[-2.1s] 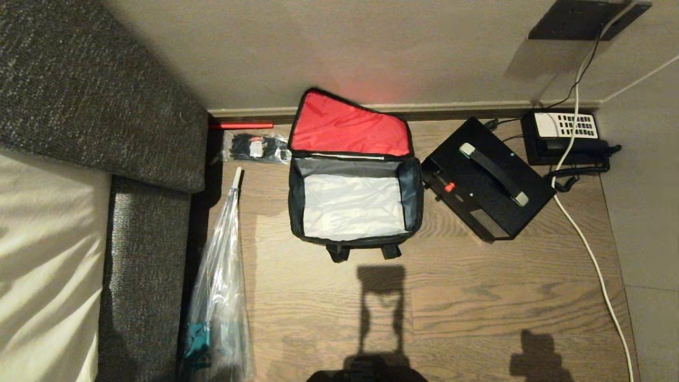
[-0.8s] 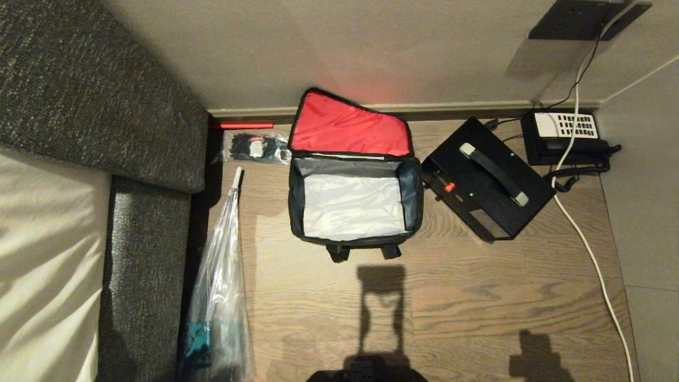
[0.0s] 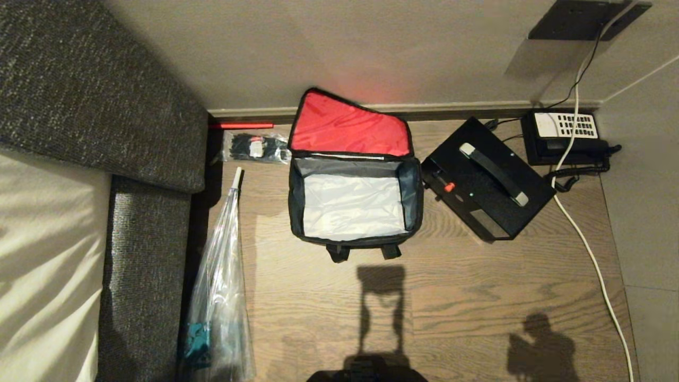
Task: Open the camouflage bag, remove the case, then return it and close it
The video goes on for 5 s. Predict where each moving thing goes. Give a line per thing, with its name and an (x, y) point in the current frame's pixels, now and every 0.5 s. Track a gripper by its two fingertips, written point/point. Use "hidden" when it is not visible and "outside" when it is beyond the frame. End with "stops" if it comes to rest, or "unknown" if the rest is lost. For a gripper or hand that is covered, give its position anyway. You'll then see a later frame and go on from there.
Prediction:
robot's right gripper: outside (592, 236)/(594, 236) (500, 190)/(509, 190) (478, 199)/(507, 188) (490, 191)/(532, 168) (486, 177)/(527, 149) (480, 169)/(519, 142) (492, 157)/(531, 131) (503, 166)/(541, 139) (514, 153)/(553, 127) (521, 154)/(551, 133)

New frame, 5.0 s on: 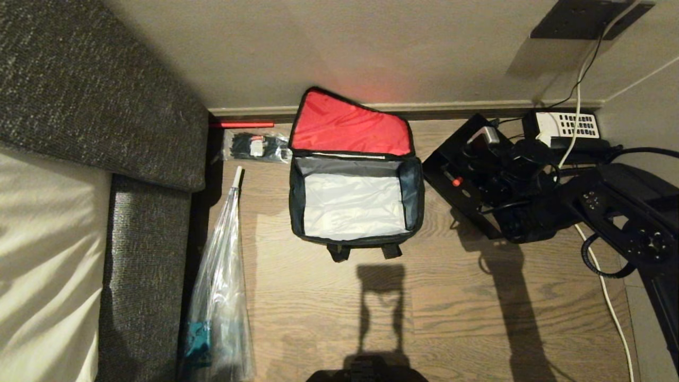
black case with handle: (491, 176) (491, 176) (500, 173) (518, 159) (529, 134) (518, 121) (477, 120) (434, 127) (409, 132) (384, 146) (370, 160)
robot's right gripper: (521, 154)/(551, 133) (528, 151)/(535, 146) (535, 146)/(540, 142) (569, 122)/(575, 118) (586, 83)/(593, 77) (565, 59)/(573, 52) (515, 57)/(522, 50) (450, 64)/(456, 56) (412, 74)/(419, 65) (379, 92)/(385, 83) (358, 120)/(363, 110)

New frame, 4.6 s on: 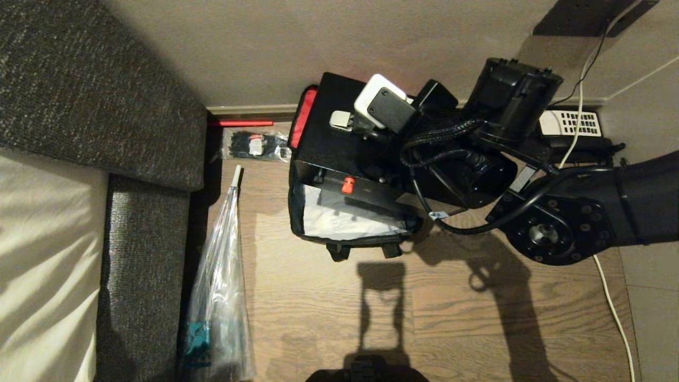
black case with handle: (379, 150) (368, 162) (359, 172) (353, 177) (353, 177) (360, 180) (367, 181) (370, 179) (368, 182) (369, 184) (376, 185)
robot's right gripper: (373, 95)/(379, 86) (356, 122)/(361, 113) (349, 137)/(354, 128) (340, 146)/(345, 136) (336, 148)/(341, 138) (349, 156)/(354, 147) (354, 157)/(359, 147) (352, 157)/(356, 147) (341, 158)/(344, 148) (350, 163)/(354, 152) (355, 162)/(358, 152)

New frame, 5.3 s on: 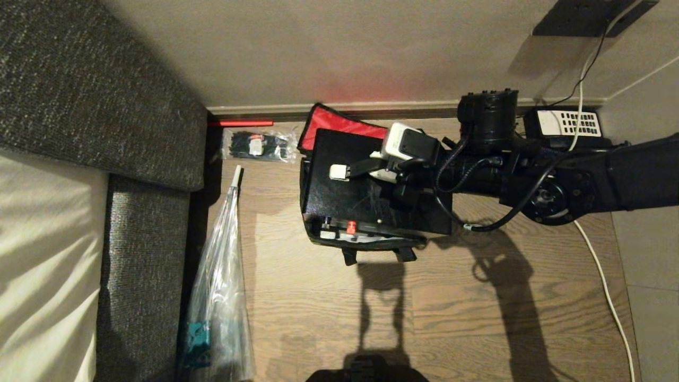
black case with handle: (379, 187) (384, 189) (389, 187) (394, 186) (397, 186) (392, 189) (388, 193) (387, 194) (389, 196) (386, 201) (383, 205)
camouflage bag with red-lined lid: (365, 189) (368, 191) (371, 192) (374, 193) stops
robot's right gripper: (360, 165)/(362, 155) (366, 168)/(369, 158) (372, 165)/(375, 154) (378, 159)/(380, 148) (377, 163)/(380, 153) (373, 172)/(375, 163) (369, 178)/(371, 169) (372, 177)/(374, 168) (375, 180)/(377, 171) (371, 187)/(373, 179) (370, 192)/(372, 184)

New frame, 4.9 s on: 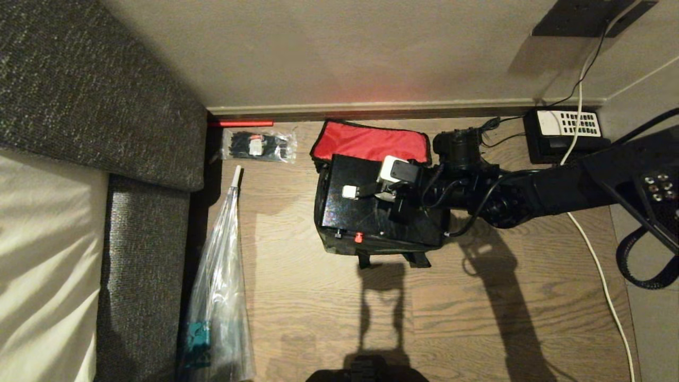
black case with handle: (383, 204) (382, 210) (380, 216) stops
robot's right gripper: (369, 191)/(372, 183) (370, 200)/(372, 192) (377, 238)/(383, 211) (412, 282)/(415, 238) (456, 269)/(466, 244) (485, 262)/(486, 262) (452, 235)/(454, 236) (437, 228)/(466, 231) (436, 231)/(474, 238) (435, 234)/(477, 242) (439, 238)/(483, 246)

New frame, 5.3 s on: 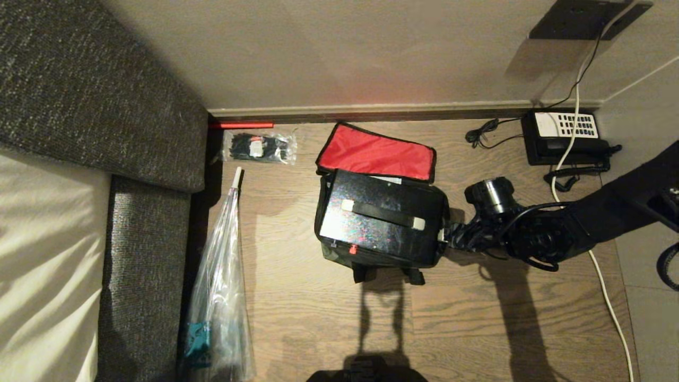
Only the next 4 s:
black case with handle: (381, 219) (381, 219) (380, 219) (381, 218) (385, 217) (388, 216) (391, 216) stops
robot's right gripper: (439, 237)/(482, 245) (434, 234)/(477, 242) (437, 236)/(464, 240) (450, 236)/(451, 236) (456, 225)/(458, 225) (458, 225)/(460, 225) (446, 230)/(457, 231) (434, 220)/(466, 222) (451, 177)/(473, 181)

